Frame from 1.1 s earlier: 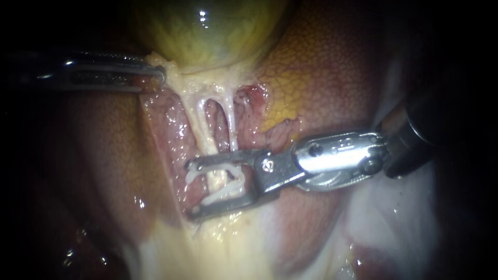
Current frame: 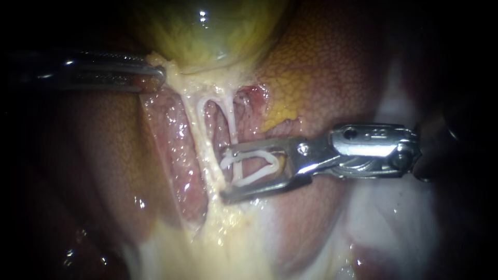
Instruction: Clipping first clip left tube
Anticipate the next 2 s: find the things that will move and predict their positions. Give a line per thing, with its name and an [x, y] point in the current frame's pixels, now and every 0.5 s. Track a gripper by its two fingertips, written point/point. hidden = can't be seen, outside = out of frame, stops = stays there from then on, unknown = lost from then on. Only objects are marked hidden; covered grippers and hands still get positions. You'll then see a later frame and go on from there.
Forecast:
white plastic surgical clip: [250, 167] [233, 179] [218, 192] [211, 208] [205, 204]
right gripper: [223, 151]/[223, 198] [205, 167]/[210, 213] [189, 184]/[198, 229] [176, 201]/[188, 240] [169, 206]/[170, 222]

